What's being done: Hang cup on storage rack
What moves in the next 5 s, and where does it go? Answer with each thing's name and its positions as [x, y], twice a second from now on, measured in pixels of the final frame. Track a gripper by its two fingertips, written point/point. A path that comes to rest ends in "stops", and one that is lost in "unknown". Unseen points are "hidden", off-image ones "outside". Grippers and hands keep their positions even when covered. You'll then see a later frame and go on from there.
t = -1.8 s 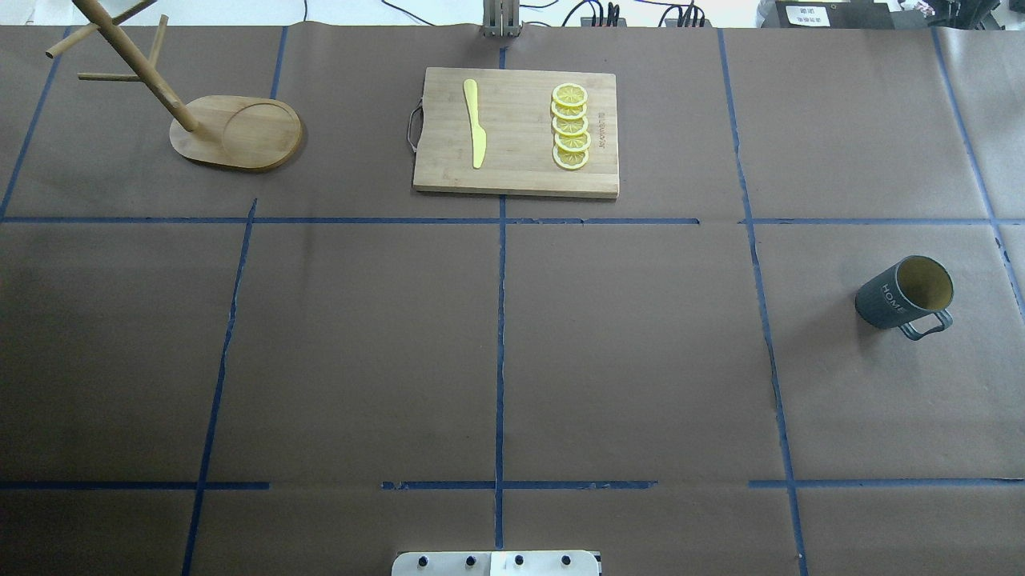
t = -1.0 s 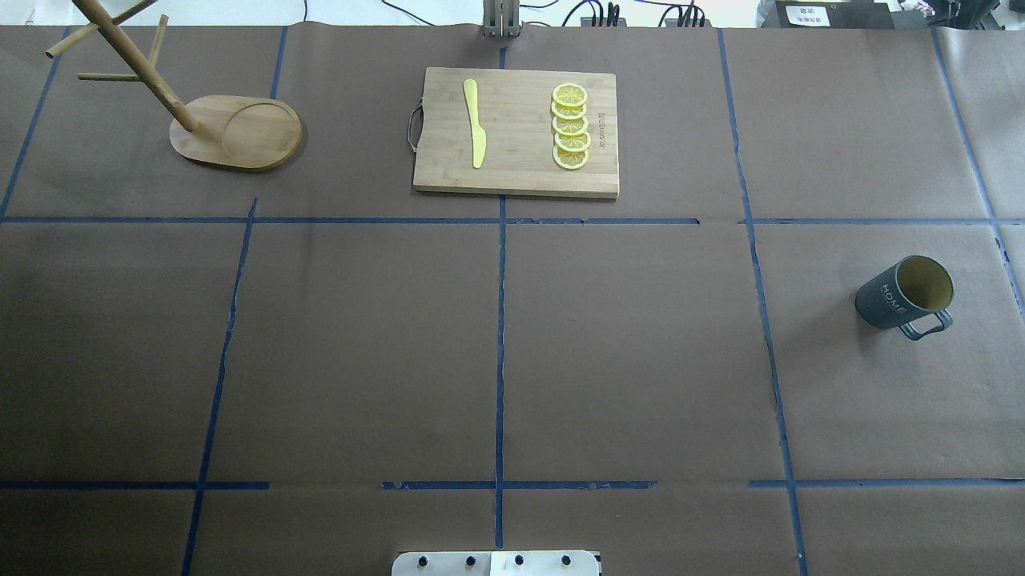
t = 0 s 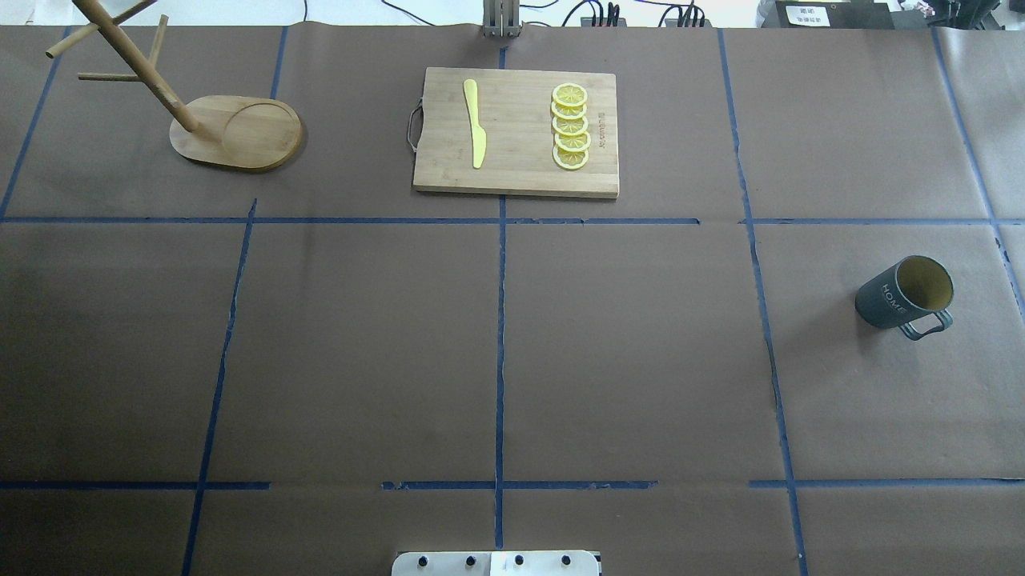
dark teal mug: [905, 296] [905, 296] [905, 296] [905, 296] [905, 296] [905, 296] [896, 282] [882, 259] [839, 233] [708, 232] [585, 264]
robot's right gripper: outside outside outside [946, 248]/[1007, 252] [921, 270]/[980, 272] [915, 281]/[973, 282] [925, 282]/[948, 283] [935, 275]/[937, 275] [883, 225]/[885, 226] [739, 232]/[741, 234] [599, 285]/[600, 287]

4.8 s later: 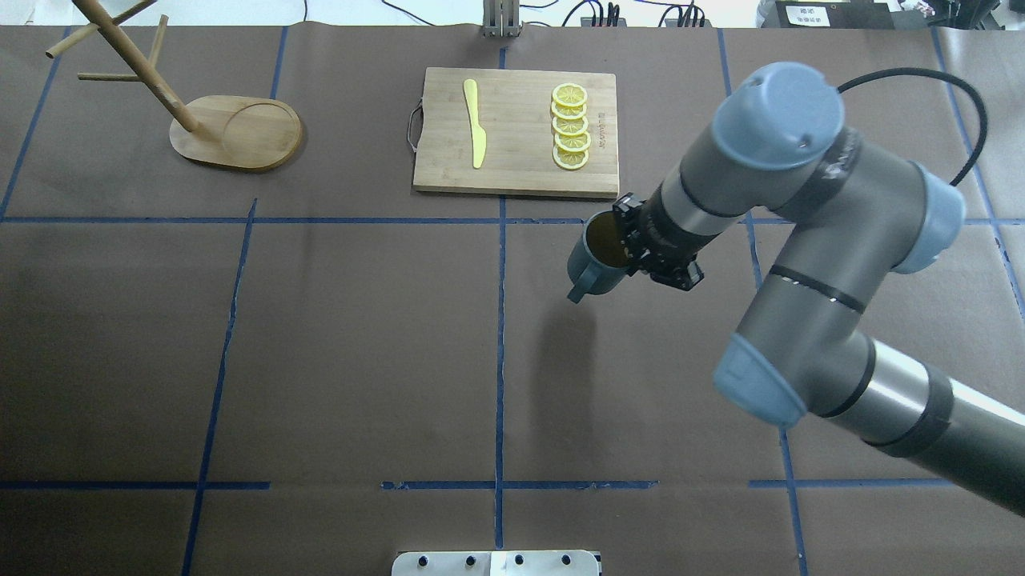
dark teal mug: [602, 253] [556, 282] [510, 304] [498, 313] [498, 322] stops
robot's left gripper: outside outside outside outside outside outside outside outside [136, 216]/[187, 245] [289, 248]/[334, 279] [386, 299]/[431, 336]
robot's right gripper: [637, 264]/[639, 267] [561, 310]/[562, 312] [524, 322]/[526, 324] [511, 326]/[513, 328] [510, 329]/[515, 337] [495, 305]/[523, 354] [516, 247]/[554, 302] [630, 173]/[685, 220] [736, 156]/[805, 182] [843, 173]/[912, 172] [900, 190]/[967, 183]

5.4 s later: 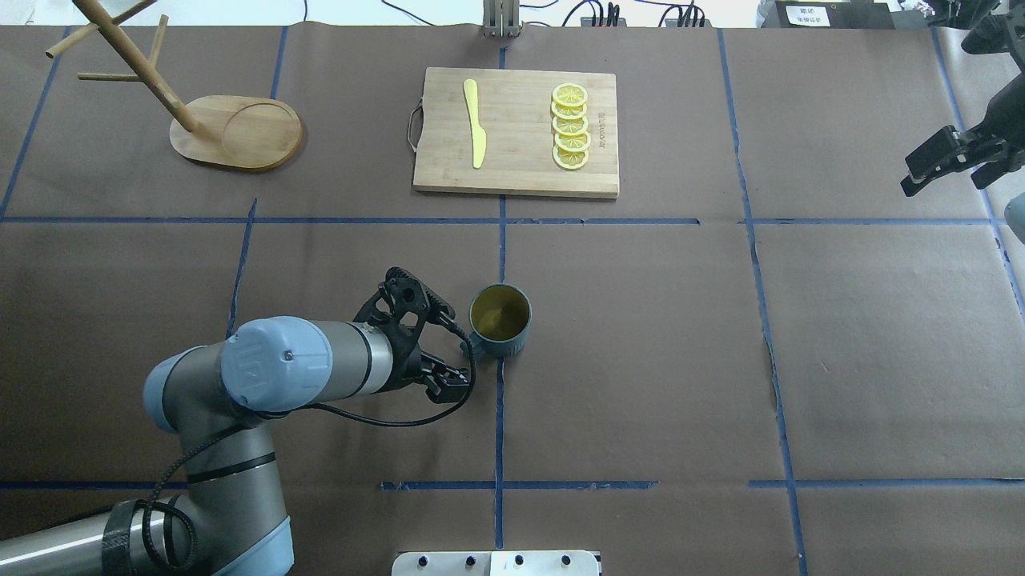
dark teal mug: [498, 322] [498, 322] [498, 322] [498, 322] [499, 320] [502, 306] [493, 264] [452, 186] [415, 120] [384, 73] [353, 27]
robot's left gripper: [415, 336]/[459, 375] [436, 339]/[479, 377] [443, 339]/[483, 374] [454, 342]/[480, 365] [457, 335]/[480, 354] [463, 333]/[477, 345] [471, 293]/[482, 300] [429, 210]/[441, 213] [397, 157]/[410, 154] [379, 99]/[388, 89] [348, 36]/[352, 22]
robot's right gripper: [906, 193]/[972, 186] [906, 193]/[973, 186] [907, 193]/[973, 187] [907, 194]/[973, 188] [908, 196]/[975, 190] [908, 196]/[975, 190] [912, 194]/[978, 188] [942, 178]/[1010, 172] outside outside outside

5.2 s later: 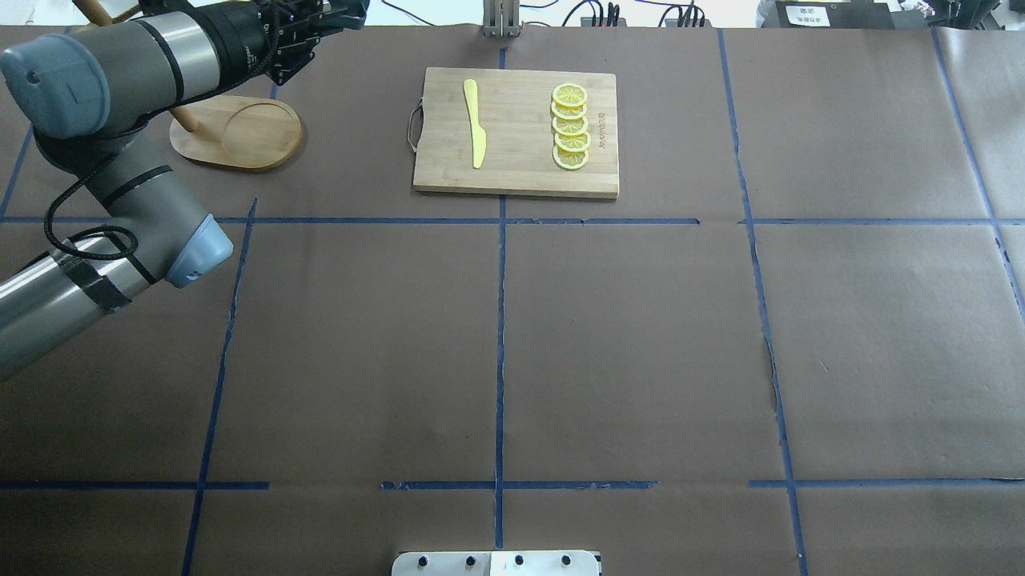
dark teal mug: [338, 5] hidden hidden hidden hidden hidden [194, 0] [192, 1] [188, 4] [184, 6] [177, 10]
robot's left gripper: [333, 17]/[335, 2] outside outside outside outside outside [216, 3]/outside [211, 8]/outside [207, 14]/outside [202, 18]/[190, 4] [195, 20]/[183, 6]

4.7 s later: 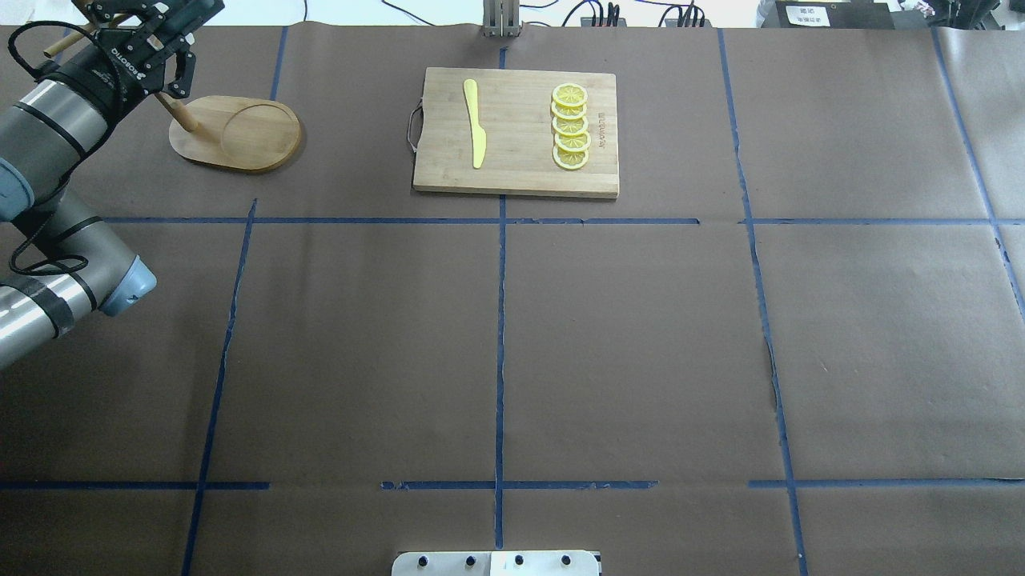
dark teal mug: [183, 6] [174, 12] [166, 18] [163, 23] stops
robot's left gripper: [200, 19]/[188, 5] [194, 21]/[181, 7] [180, 31]/[166, 18] [177, 32]/[163, 19] [185, 44]/[150, 10] [188, 54]/[138, 6] [171, 62]/[107, 2] [125, 84]/[57, 16] outside outside outside

